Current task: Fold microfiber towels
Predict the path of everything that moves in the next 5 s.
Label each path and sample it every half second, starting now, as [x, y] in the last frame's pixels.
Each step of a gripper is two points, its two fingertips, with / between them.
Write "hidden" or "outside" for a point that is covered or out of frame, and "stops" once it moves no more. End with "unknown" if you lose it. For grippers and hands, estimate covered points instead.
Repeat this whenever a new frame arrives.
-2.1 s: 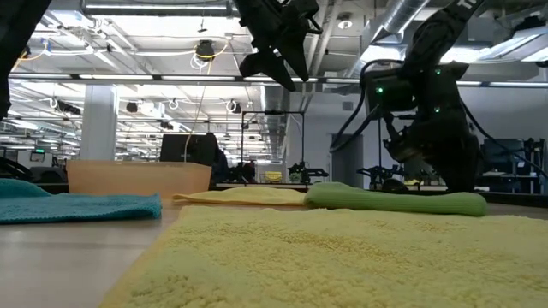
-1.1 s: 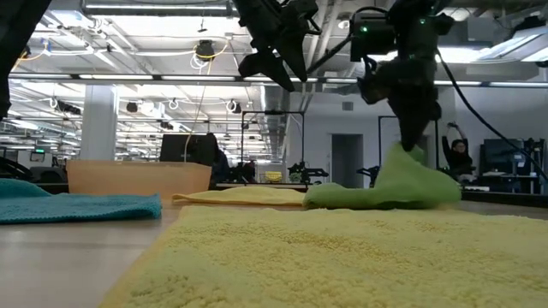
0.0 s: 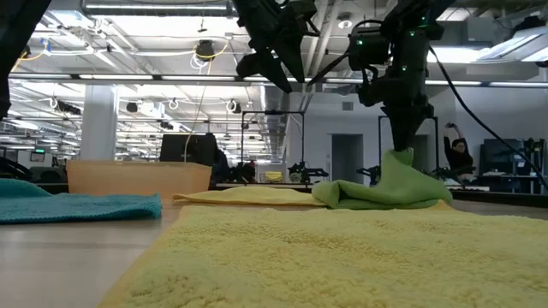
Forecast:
green microfiber towel: [388, 189] [384, 193] [384, 193] [384, 193] [384, 193] [384, 193] [373, 184] [319, 161] [268, 142] [237, 134] [219, 130]
robot's left gripper: [291, 91]/[302, 83] [275, 113]/[290, 104] [305, 163]/[320, 150] [314, 195]/[331, 182] [325, 201]/[342, 188] [334, 193]/[335, 193] [335, 151]/[335, 151] [301, 113]/[301, 113] [260, 82]/[260, 82] [232, 83]/[232, 83] [225, 81]/[225, 81]
robot's right gripper: [398, 151]/[401, 152] [396, 138]/[405, 141] [398, 105]/[405, 113] [398, 101]/[406, 109] [397, 101]/[405, 109] [397, 101]/[405, 109] [399, 101]/[407, 109] [402, 102]/[409, 110] [380, 91]/[382, 100] [368, 82]/[369, 93] [367, 82]/[368, 93]

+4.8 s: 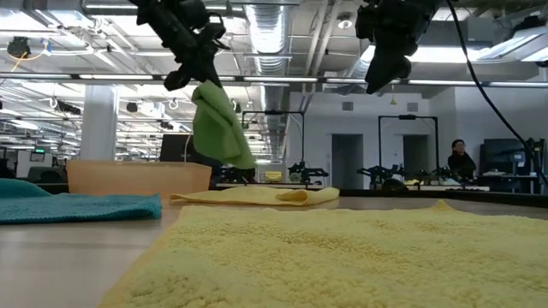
green microfiber towel: [219, 129] [218, 132] [182, 145] [170, 153] [157, 162] [152, 168] [152, 172] stops
robot's left gripper: [221, 88]/[221, 88] [210, 96]/[210, 96] [165, 119]/[165, 119] [153, 130]/[153, 130] [139, 156]/[139, 156] [135, 165]/[135, 165] [132, 166]/[135, 166] [130, 162]/[142, 164] [144, 111]/[156, 109] [163, 86]/[174, 80] [165, 83]/[177, 76]
robot's right gripper: [368, 82]/[368, 93] [367, 82]/[368, 93] [367, 82]/[368, 93] [365, 81]/[367, 92] [363, 84]/[366, 94] [364, 84]/[365, 94] [364, 84]/[365, 94] [364, 84]/[365, 94] [354, 79]/[350, 88] [315, 135]/[308, 141] [271, 170]/[269, 167]

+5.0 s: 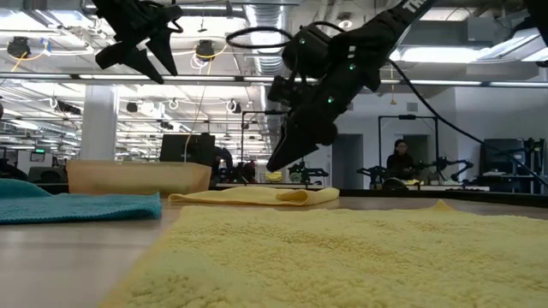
yellow microfiber towel: [255, 196] [255, 196] [257, 197] [263, 196] [284, 188] [292, 189] [288, 193] [296, 186] [296, 183] [286, 178] [287, 177]
robot's left gripper: [165, 83]/[177, 76] [165, 83]/[177, 76] [165, 83]/[177, 76] [166, 84]/[177, 77] [180, 105]/[188, 101] [194, 126]/[200, 123] [194, 126]/[201, 122] [218, 154]/[221, 152] [222, 191]/[223, 192] [216, 193]/[219, 198] [200, 202]/[201, 202]
robot's right gripper: [271, 170]/[269, 167] [282, 198]/[282, 191] [292, 201]/[292, 196] [302, 201]/[302, 201] [307, 159]/[307, 159] [318, 167]/[319, 168] [317, 167]/[317, 167] [321, 142]/[321, 142] [318, 135]/[318, 135] [316, 130]/[316, 130] [325, 130]/[325, 130]

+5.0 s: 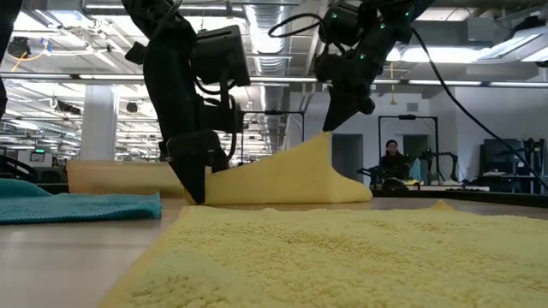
yellow microfiber towel: [287, 177] [291, 169] [298, 170] [301, 171] [301, 173] [299, 191] stops
robot's left gripper: [200, 202]/[201, 202] [215, 165]/[215, 165] [226, 157]/[226, 157] [235, 157]/[235, 157] [236, 159]/[236, 159] [230, 157]/[238, 157] [227, 164]/[230, 164] [247, 168]/[247, 170] [240, 188]/[239, 193] [235, 200]/[234, 205] [225, 201]/[225, 201]
robot's right gripper: [325, 130]/[325, 130] [369, 125]/[369, 125] [368, 130]/[368, 130] [365, 141]/[365, 141] [360, 143]/[362, 143] [357, 143]/[364, 143] [359, 136]/[367, 136] [357, 133]/[365, 134] [358, 133]/[365, 134] [358, 133]/[364, 133] [363, 132]/[369, 132]

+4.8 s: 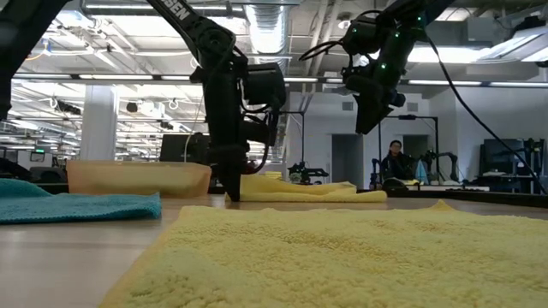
yellow microfiber towel: [299, 191] [306, 189] [313, 187] [323, 185] [338, 182] [352, 180] [361, 182] [361, 189] stops
robot's left gripper: [231, 203]/[231, 205] [236, 177]/[236, 177] [288, 151]/[288, 151] [336, 156]/[336, 156] [346, 159]/[346, 159] [359, 150]/[359, 150] [369, 141]/[369, 141] [367, 139]/[369, 141] [345, 139]/[349, 141] [359, 170]/[359, 173] [361, 181]/[361, 187]
robot's right gripper: [358, 132]/[364, 133] [381, 117]/[386, 118] [387, 98]/[392, 100] [398, 103]/[402, 105] [407, 105]/[411, 107] [411, 104]/[414, 106] [412, 102]/[416, 104] [413, 101]/[416, 103] [416, 97]/[419, 100] [421, 81]/[424, 84] [421, 81]/[424, 85]

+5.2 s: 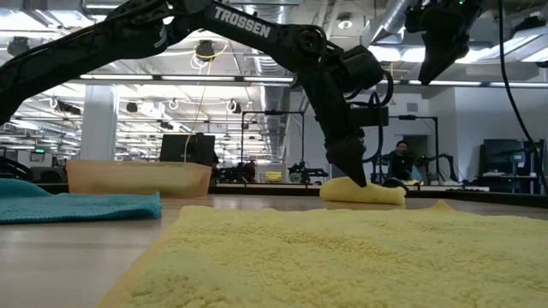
yellow microfiber towel: [361, 192] [360, 192] [361, 192] [347, 188] [332, 183] [304, 169] [274, 147] [236, 121] [203, 109] [198, 105] [146, 115]
robot's left gripper: [363, 179]/[364, 185] [364, 188]/[365, 195] [362, 200]/[362, 206] [356, 209]/[356, 209] [331, 177]/[331, 177] [303, 155]/[303, 155] [277, 115]/[277, 115] [236, 87]/[236, 87] [205, 83]/[205, 83] [198, 80]/[198, 80] [152, 88]/[152, 88]

